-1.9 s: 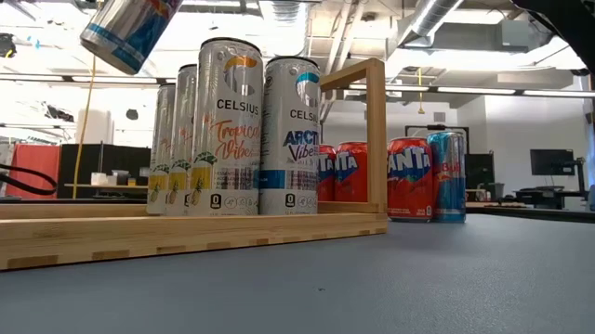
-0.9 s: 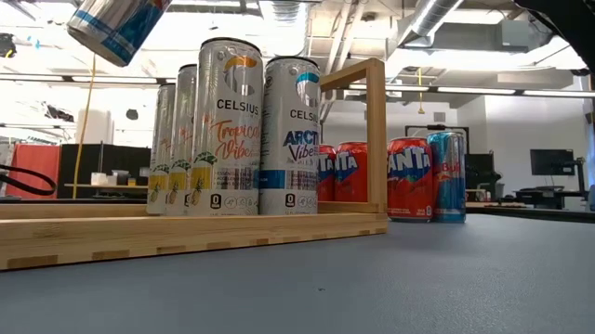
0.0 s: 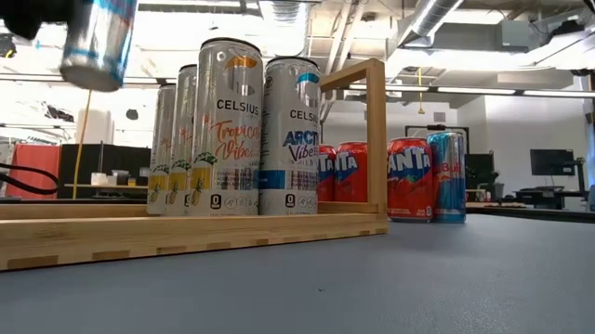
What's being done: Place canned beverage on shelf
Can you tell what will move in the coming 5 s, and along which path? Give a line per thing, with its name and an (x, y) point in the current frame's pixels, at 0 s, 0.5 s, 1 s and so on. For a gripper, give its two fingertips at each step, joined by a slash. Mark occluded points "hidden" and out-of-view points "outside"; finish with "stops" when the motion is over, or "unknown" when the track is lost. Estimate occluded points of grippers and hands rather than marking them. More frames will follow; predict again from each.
blue and silver Red Bull can: (103, 23) (98, 81) (82, 33) (87, 47) (101, 87) (105, 104) (107, 119) (109, 134) (112, 139) (107, 150) (105, 153)
robot's left gripper: outside (123, 51)/(121, 32) outside (122, 6)/outside (132, 69)/(110, 50) (133, 70)/(105, 52) (141, 93)/(118, 78) (144, 105)/(123, 87) (146, 112)/(127, 96) (147, 113)/(122, 89) (148, 112)/(121, 88)

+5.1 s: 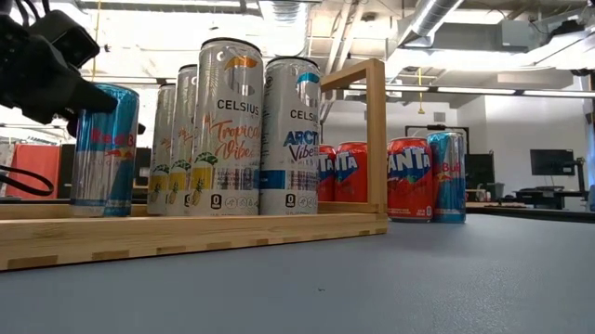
blue and silver Red Bull can: (446, 177) (446, 177) (446, 177) (446, 177) (446, 177) (446, 177) (448, 174) (451, 166) (428, 121) (368, 38) hidden
robot's left gripper: (147, 111)/(121, 87) (151, 80)/(125, 45) (159, 6)/outside outside outside outside stops
robot's right gripper: outside outside (357, 4)/(362, 17) (428, 53)/(434, 59) (436, 107)/(435, 111) (432, 132)/(429, 136) (434, 151)/(431, 153) (441, 149)/(439, 151) (424, 106)/(425, 107) (369, 9)/(373, 15) outside

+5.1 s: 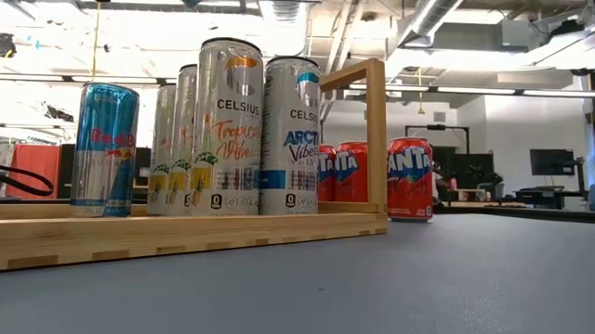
blue and silver Red Bull can: hidden (163, 0) (122, 26) (129, 71) (151, 88) (162, 105) (172, 122) (170, 126) (168, 130) stops
robot's right gripper: outside outside outside (154, 21)/(138, 17) (176, 22)/(150, 14) (210, 82)/(175, 72) (210, 83)/(173, 70) (195, 87)/(153, 64) (190, 72)/(153, 50) outside outside

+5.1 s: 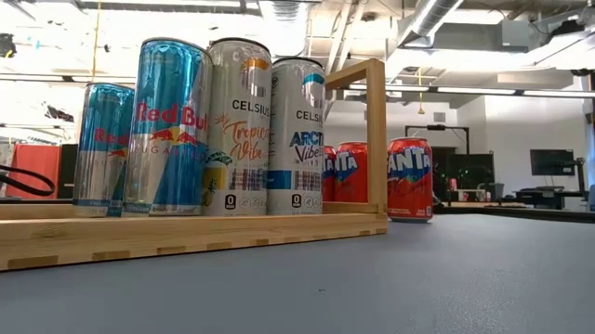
blue and silver Red Bull can: (167, 131) (167, 131) (167, 131) (167, 131) (167, 131) (167, 131) (167, 131) (169, 131) (160, 124) (138, 106) (125, 98)
robot's left gripper: outside outside outside (173, 0)/outside (190, 32)/(211, 4) (186, 34)/(204, 2) (187, 57)/(207, 32) (193, 73)/(215, 48) (188, 70)/(207, 47) (157, 43)/(177, 21) (131, 45)/(153, 27)

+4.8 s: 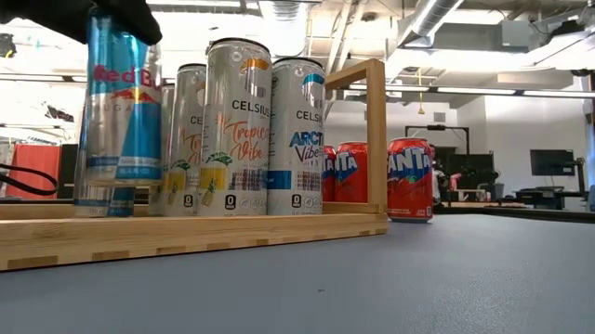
blue and silver Red Bull can: (125, 96) (127, 101) (128, 106) (124, 130) (110, 133) (107, 131) (108, 131) (113, 141) stops
robot's left gripper: (142, 43)/(162, 24) (130, 50)/(152, 35) (136, 64)/(160, 52) (137, 75)/(163, 64) (120, 77)/(146, 70) (121, 74)/(146, 67) (122, 72)/(147, 66) (125, 82)/(152, 78) (123, 86)/(152, 80) (117, 75)/(151, 64) (108, 49)/(139, 41)

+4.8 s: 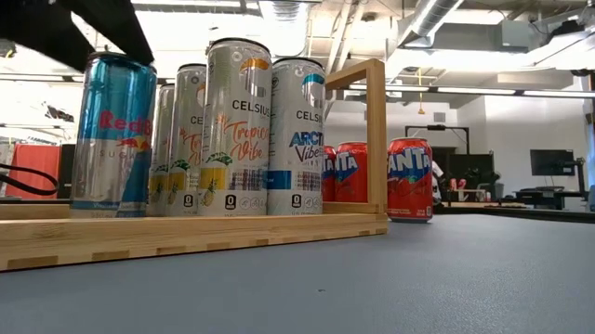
robot's left gripper: (116, 65)/(149, 53) (105, 24)/(137, 11) outside outside outside outside outside outside outside outside outside
robot's right gripper: outside outside (385, 11)/(384, 17) (356, 139)/(365, 142) (360, 190)/(368, 191) (364, 189)/(365, 189) (361, 154)/(362, 155) (360, 203)/(372, 204) (368, 201)/(374, 201) (358, 106)/(365, 108) outside

